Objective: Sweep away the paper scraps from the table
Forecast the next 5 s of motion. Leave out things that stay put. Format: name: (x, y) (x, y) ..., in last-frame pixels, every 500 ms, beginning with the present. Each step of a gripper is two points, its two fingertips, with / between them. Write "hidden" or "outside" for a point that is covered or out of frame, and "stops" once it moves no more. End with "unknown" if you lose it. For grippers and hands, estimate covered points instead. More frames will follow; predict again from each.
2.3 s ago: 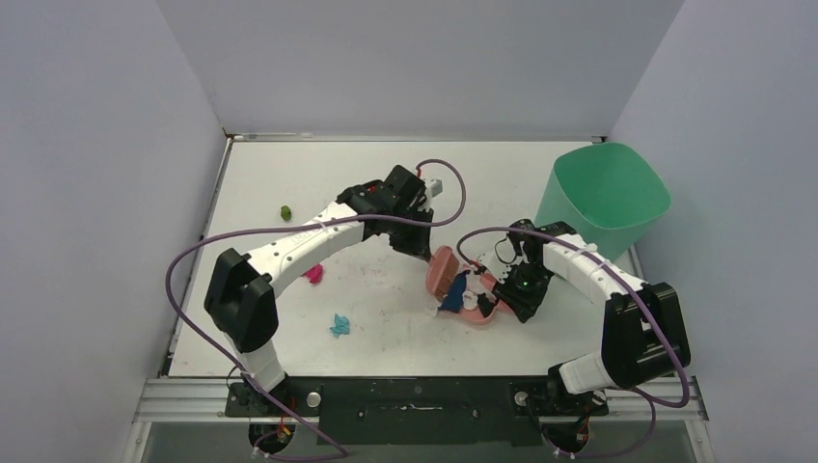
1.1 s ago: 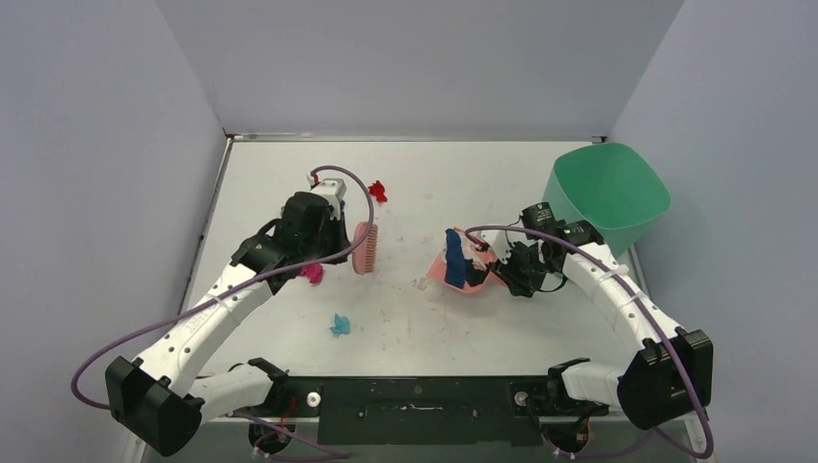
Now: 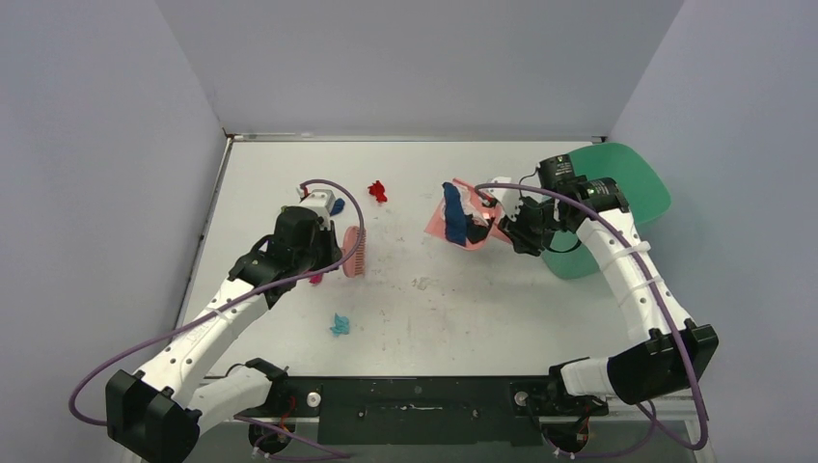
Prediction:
pink dustpan: (463, 216) (477, 180) (504, 149) (542, 149) (599, 155) (630, 162) (648, 172) (640, 170) (634, 148) (570, 150) (505, 160)
large dark blue paper scrap: (454, 214) (469, 176) (494, 146) (532, 148) (589, 153) (617, 169) (626, 184) hidden hidden hidden hidden
white paper scrap: (470, 208) (487, 172) (515, 141) (553, 144) (609, 149) hidden hidden hidden hidden hidden hidden
black paper scrap: (477, 230) (489, 197) (515, 170) (551, 172) (607, 175) (633, 179) hidden hidden hidden hidden hidden
robot's right gripper: (517, 249)/(521, 238) (524, 227)/(531, 218) (547, 201)/(556, 191) (580, 205)/(591, 197) (639, 212)/(652, 205) (685, 209)/(697, 199) (714, 194)/(722, 180) (707, 194)/(714, 180) (694, 187)/(704, 174) (653, 179)/(664, 167) (556, 197)/(563, 186)

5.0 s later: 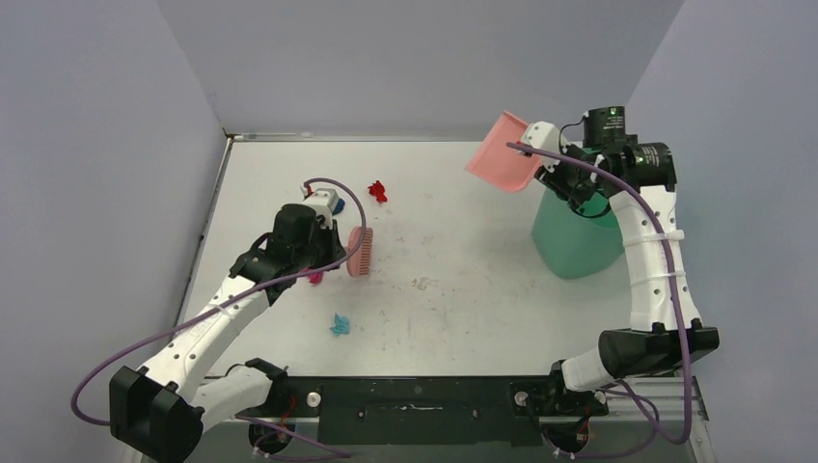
pink hand brush: (353, 251) (332, 230) (313, 298) (318, 327) (307, 280) (304, 243) (344, 262) (380, 266) (399, 243) (336, 229) hidden
pink dustpan: (507, 155) (463, 245) (460, 269) (460, 283) (468, 290) (471, 296) (455, 301) (443, 303) stops
magenta paper scrap: (308, 272) (308, 272) (308, 272) (308, 272) (308, 272) (314, 273) (347, 277) (388, 283) (438, 289) stops
light blue paper scrap: (340, 325) (340, 325) (340, 325) (343, 324) (362, 310) (378, 298) (379, 299) (393, 302) (427, 310) stops
robot's left gripper: (341, 252)/(345, 252) (322, 231)/(326, 231) (298, 300)/(302, 299) (306, 324)/(310, 323) (334, 265)/(337, 265) (297, 232)/(301, 233) (326, 254)/(330, 255) (393, 268)/(397, 269) (391, 235)/(395, 235) (307, 209)/(310, 210) (307, 190)/(310, 192)
robot's right gripper: (560, 194)/(567, 183) (517, 271)/(520, 260) (513, 295)/(516, 284) (512, 308)/(515, 298) (520, 316)/(523, 306) (530, 320)/(533, 309) (516, 320)/(517, 309) (495, 318)/(496, 308) (496, 314)/(498, 304) (501, 320)/(503, 310) (503, 320)/(506, 310)

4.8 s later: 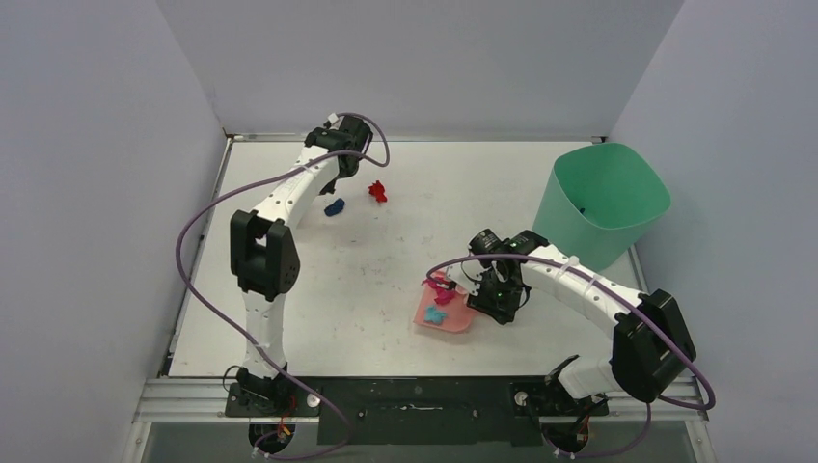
pink hand brush: hidden (358, 215) (407, 243) (385, 228) (380, 241) (418, 241) (389, 223) (387, 245) (415, 247) (400, 240) (360, 239)
pink dustpan: (446, 306) (445, 290) (439, 273) (451, 279) (469, 289) (463, 283) (461, 277) (470, 288) (468, 283) (465, 273) (459, 265)
magenta paper scrap: (442, 292) (442, 277) (448, 268) (459, 274) (474, 282) (468, 277) (468, 273) (475, 282) (474, 277) (473, 270) (469, 264)
light blue paper scrap: (435, 315) (432, 298) (439, 286) (454, 293) (470, 303) (464, 296) (463, 292) (471, 301) (472, 296) (472, 289) (468, 286)
green paper scrap: hidden (335, 223) hidden (406, 266) (406, 266) (429, 280) (421, 276) (418, 275) (445, 282) (460, 283) (454, 279)
small dark blue paper scrap: (335, 207) (364, 216) hidden (428, 257) (428, 257) (442, 261) (436, 256) (435, 255) (451, 260) (458, 256) (449, 249)
robot's left gripper: (297, 189)/(300, 191) (353, 201)/(356, 202) (411, 243)/(414, 245) (374, 222)/(378, 223) (371, 231)/(375, 232) (416, 233)/(419, 235) (376, 214)/(380, 215) (378, 244)/(381, 245) (425, 241)/(428, 242) (390, 221)/(394, 222) (344, 244)/(348, 245)
robot's right gripper: (502, 321)/(504, 311) (497, 310)/(501, 301) (490, 297)/(493, 288) (503, 302)/(506, 293) (523, 313)/(527, 303) (514, 306)/(518, 297) (512, 302)/(516, 293) (524, 313)/(528, 304) (515, 298)/(518, 289) stops

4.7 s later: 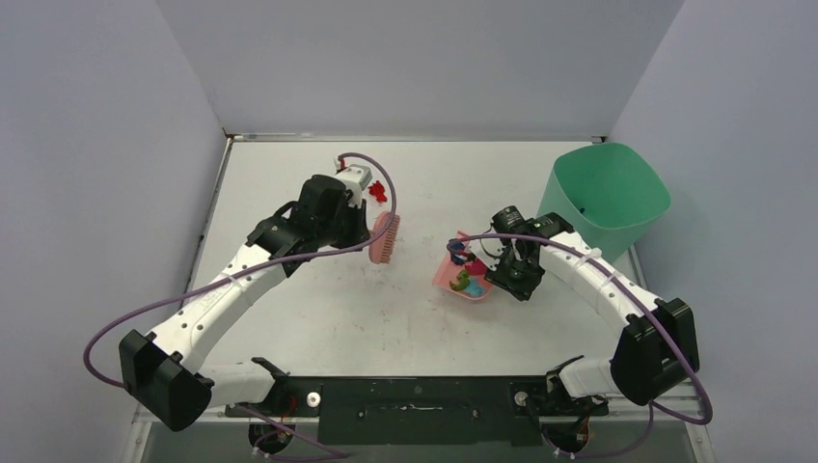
pink hand brush: (377, 237) (348, 240) (348, 240) (349, 241) (351, 243) stops
pink dustpan: (464, 269) (456, 262) (461, 225) (496, 179) (558, 152) (611, 160) (640, 167) (668, 164) (674, 153) (653, 119) (539, 106)
magenta paper scrap: (474, 267) (465, 261) (471, 226) (509, 185) (570, 164) (610, 166) hidden hidden hidden hidden hidden
light blue paper scrap: (473, 288) (464, 284) (469, 251) (501, 208) (557, 181) (609, 188) (631, 197) hidden hidden hidden hidden
green paper scrap: (460, 280) (450, 278) (455, 242) (488, 196) (546, 168) (599, 177) (620, 189) (616, 191) hidden hidden hidden
small dark blue paper scrap: (456, 251) (444, 248) (452, 211) (495, 163) (565, 135) (607, 136) hidden (584, 214) (585, 214) (585, 214) hidden
robot's left gripper: (365, 234)/(369, 235) (339, 240)/(343, 241) (339, 240)/(343, 240) (341, 241)/(344, 242) (342, 242)/(346, 243) stops
robot's right gripper: (520, 297)/(524, 288) (512, 290)/(514, 279) (513, 260)/(516, 249) (550, 221)/(558, 211) (601, 212)/(612, 204) (661, 221)/(674, 213) (696, 215)/(707, 204) (730, 197)/(736, 183) (736, 191)/(741, 177) (727, 167)/(738, 155) (596, 144)/(606, 132)

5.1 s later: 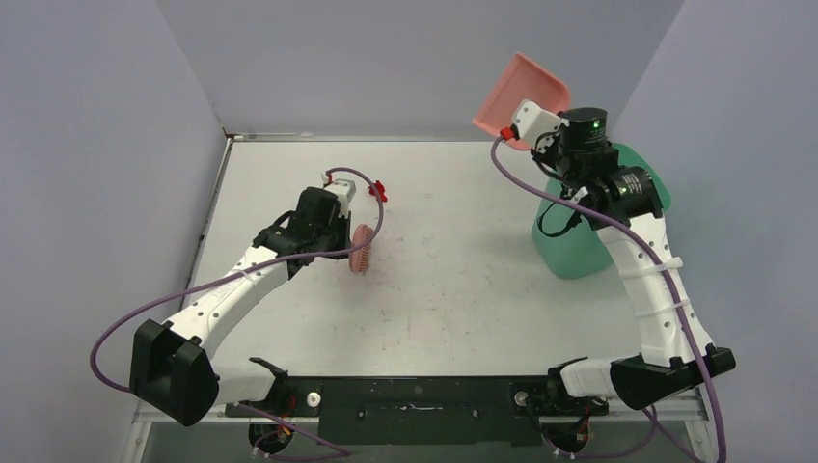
pink hand brush: (354, 247) (348, 234) (336, 179) hidden hidden hidden (401, 197) (442, 220) (454, 224) (432, 231) (411, 245)
pink dustpan: (523, 104) (460, 215) (469, 290) (465, 286) (462, 286) (468, 281) (473, 277) (474, 276) (477, 278) (476, 283) (475, 288)
red paper scrap: (377, 192) (377, 192) (377, 192) (377, 192) (377, 192) (382, 196) (403, 210) (452, 242) (484, 287) (476, 290) (468, 292)
robot's left gripper: (346, 245)/(350, 246) (338, 241)/(342, 242) (330, 184)/(333, 184) (357, 157)/(359, 160) (369, 166)/(371, 169) (376, 174)/(378, 177) (393, 188)/(395, 190) (430, 224)/(433, 226) (437, 229)/(440, 230) (394, 232)/(397, 234) (393, 258)/(396, 260)
robot's right gripper: (578, 149)/(588, 138) (512, 249)/(514, 237) (521, 316)/(524, 306) (505, 313)/(515, 291) (513, 313)/(517, 304) (518, 298)/(522, 289) (524, 301)/(529, 292) (523, 301)/(528, 293) (526, 303)/(531, 295) (541, 318)/(546, 309) (538, 323)/(542, 314)

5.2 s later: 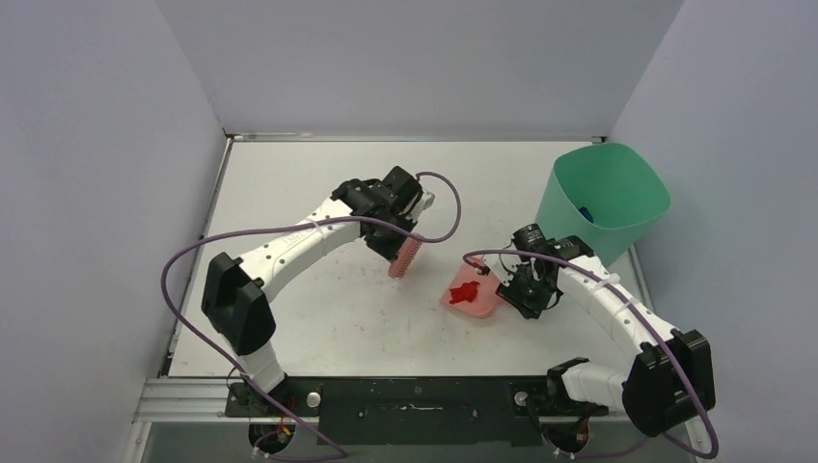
pink hand brush: (403, 251) (375, 244) (360, 226) (356, 222) (357, 224) (356, 226) (356, 226) (354, 225) (353, 227) stops
pink dustpan: (474, 290) (458, 246) (453, 220) (468, 178) (526, 123) (627, 122) (645, 141) (659, 153) (679, 143) (681, 150) (666, 146)
red paper scrap: (464, 293) (448, 256) (448, 237) (462, 197) (513, 140) (612, 137) (634, 164) (645, 181) hidden hidden hidden
robot's left gripper: (389, 257)/(392, 259) (359, 262)/(362, 264) (339, 242)/(343, 243) (341, 243)/(344, 243) (343, 244)/(346, 245) (343, 246)/(346, 246) (342, 246)/(345, 246) (340, 245)/(343, 246) stops
robot's right gripper: (526, 315)/(530, 306) (512, 284)/(517, 274) (499, 265)/(504, 256) (504, 240)/(511, 232) (551, 183)/(562, 177) (642, 187)/(656, 183) (704, 207)/(716, 198) (721, 200)/(731, 188) (726, 204)/(736, 192) (740, 186)/(753, 174) (717, 195)/(725, 182)

